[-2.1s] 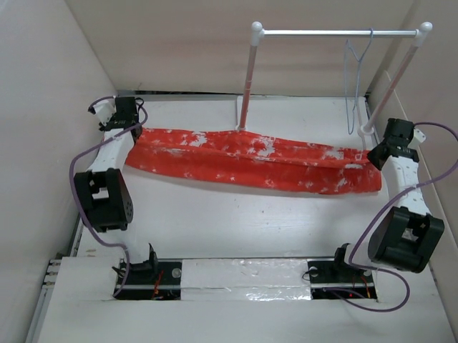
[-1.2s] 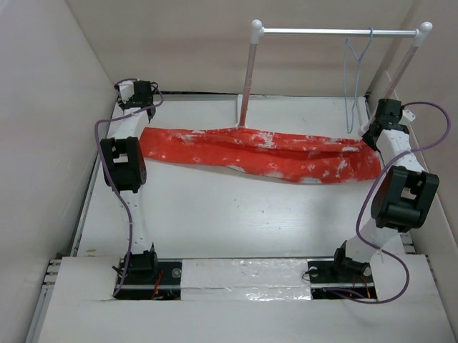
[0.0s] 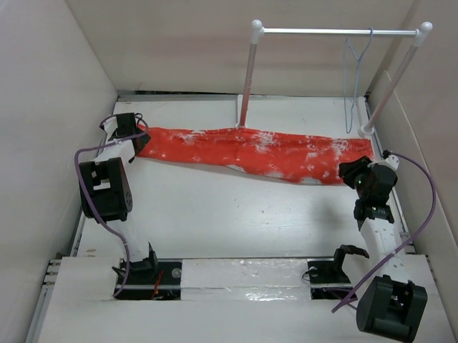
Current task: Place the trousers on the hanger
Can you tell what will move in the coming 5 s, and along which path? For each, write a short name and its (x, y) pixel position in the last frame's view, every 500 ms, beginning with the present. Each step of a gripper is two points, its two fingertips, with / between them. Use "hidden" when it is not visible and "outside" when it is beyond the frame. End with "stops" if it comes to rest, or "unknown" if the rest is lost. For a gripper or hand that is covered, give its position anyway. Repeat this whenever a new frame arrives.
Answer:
red and white trousers: (258, 153) (258, 153) (258, 153) (259, 155) (255, 177) (245, 182) (245, 182) (239, 181) (233, 180) (236, 172) (245, 168)
light blue wire hanger: (355, 79) (355, 79) (355, 79) (355, 79) (355, 79) (355, 79) (355, 79) (355, 79) (359, 81) (360, 76) (351, 69)
robot's left gripper: (132, 155)/(143, 142) (137, 160)/(145, 149) (142, 153)/(143, 151) (135, 155)/(137, 154) (119, 178)/(121, 176) (131, 162)/(140, 154) (208, 158)/(210, 157) (224, 180)/(226, 180) (234, 197)/(236, 196) (256, 201)/(258, 201) (288, 192)/(290, 192)
robot's right gripper: (340, 163)/(344, 166) (335, 172)/(346, 182) (343, 174)/(348, 183) (346, 175)/(346, 175) (351, 183)/(351, 183) (348, 191)/(360, 209) (359, 194)/(366, 208) (343, 175)/(343, 175) (331, 152)/(331, 152) (281, 139)/(281, 139) (283, 112)/(283, 112)

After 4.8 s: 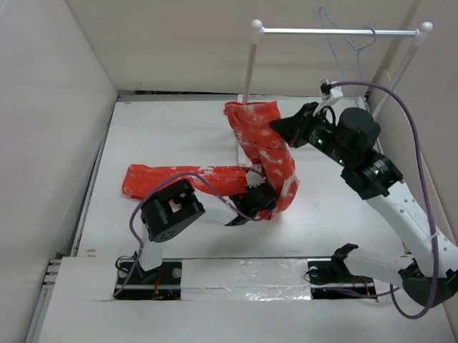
red and white trousers: (233, 167) (252, 170) (244, 177) (222, 186) (224, 190) stops
light blue wire hanger: (348, 61) (353, 73) (354, 69) (372, 80) (358, 76) (358, 75) (355, 73) (358, 76) (357, 77) (360, 83) (360, 76)
robot's left gripper: (271, 197)/(273, 197) (271, 193)/(283, 194) (200, 156)/(210, 153) (161, 159)/(169, 155) (167, 162)/(177, 158) (201, 190)/(211, 186) (187, 192)/(194, 187) (231, 185)/(238, 185) (244, 203)/(252, 204) (249, 203)/(256, 205) (251, 182)/(257, 185)
robot's right gripper: (272, 121)/(272, 121) (283, 110)/(283, 110) (258, 117)/(258, 117) (184, 153)/(189, 151) (194, 200)/(197, 198) (262, 199)/(262, 199) (272, 214)/(272, 214) (286, 167)/(286, 167) (286, 167)/(286, 167) (295, 145)/(295, 145) (360, 61)/(384, 65)

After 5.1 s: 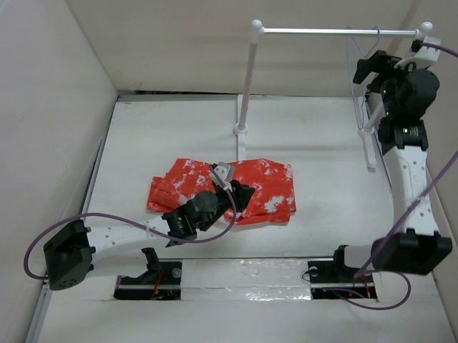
light blue wire hanger: (359, 74) (369, 77) (368, 86) (332, 141) (315, 166) (309, 166) (311, 165) (303, 180) (293, 204) (293, 196) (288, 196)
robot's left gripper: (248, 185)/(254, 187) (245, 182)/(251, 184) (244, 183)/(253, 186) (251, 181)/(259, 185) (300, 149)/(310, 152) (312, 134)/(322, 138) (317, 132)/(319, 133) (303, 152)/(305, 153) (290, 170)/(292, 170) (279, 159)/(281, 159) (273, 163)/(275, 163)
robot's right gripper: (362, 60)/(389, 66) (372, 89)/(372, 89) (372, 82)/(372, 82) (330, 147)/(330, 147) (314, 174)/(314, 174) (307, 174)/(307, 174) (304, 173)/(311, 173) (308, 172)/(322, 172) (302, 183)/(302, 183) (289, 196)/(298, 195) (280, 193)/(284, 192)

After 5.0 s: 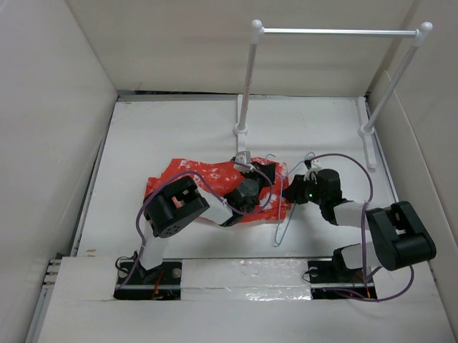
red and white trousers: (220, 190) (230, 191) (244, 191) (246, 190) (249, 187) (253, 184) (252, 186) (251, 186) (250, 186) (252, 180) (264, 162)
light blue wire hanger: (288, 196) (269, 190) (251, 188) (245, 187) (247, 188) (247, 191) (245, 193) (246, 191) (244, 186) (247, 174) (272, 147)
robot's left gripper: (273, 163)/(275, 163) (253, 162)/(255, 161) (227, 163)/(230, 162) (229, 161)/(231, 161) (236, 165)/(238, 166) (239, 168)/(241, 168) (238, 166)/(240, 167) (239, 164)/(242, 165) (237, 162)/(240, 162) (243, 125)/(268, 130) (203, 104)/(228, 105)
robot's right gripper: (280, 193)/(284, 192) (291, 189)/(291, 189) (308, 189)/(308, 189) (312, 188)/(312, 188) (314, 175)/(314, 175) (313, 170)/(313, 170) (303, 169)/(318, 169) (244, 187)/(254, 184) (236, 188)/(236, 188) (242, 166)/(242, 166) (267, 143)/(267, 143)

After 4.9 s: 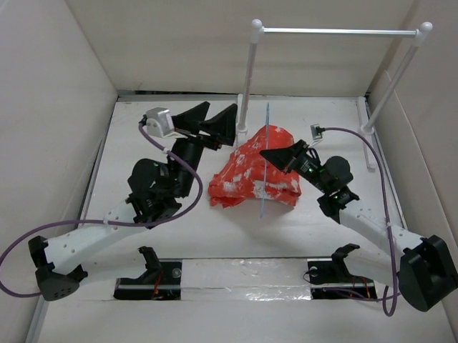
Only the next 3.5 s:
red and white trousers: (256, 171) (296, 125) (301, 112) (304, 109) stops
light blue wire hanger: (266, 157) (297, 105) (308, 84) (311, 79) stops
robot's left gripper: (208, 101)/(236, 104) (214, 142)/(237, 144) (208, 162)/(230, 163) (213, 167)/(235, 169) (214, 167)/(236, 170) (210, 167)/(233, 168) (198, 171)/(220, 169) (198, 188)/(217, 184)
robot's right gripper: (261, 150)/(261, 150) (296, 97)/(296, 97) (305, 74)/(305, 74) (309, 68)/(309, 68) (313, 73)/(318, 79) (320, 94)/(334, 91) (303, 174)/(320, 162) (298, 192)/(316, 183)

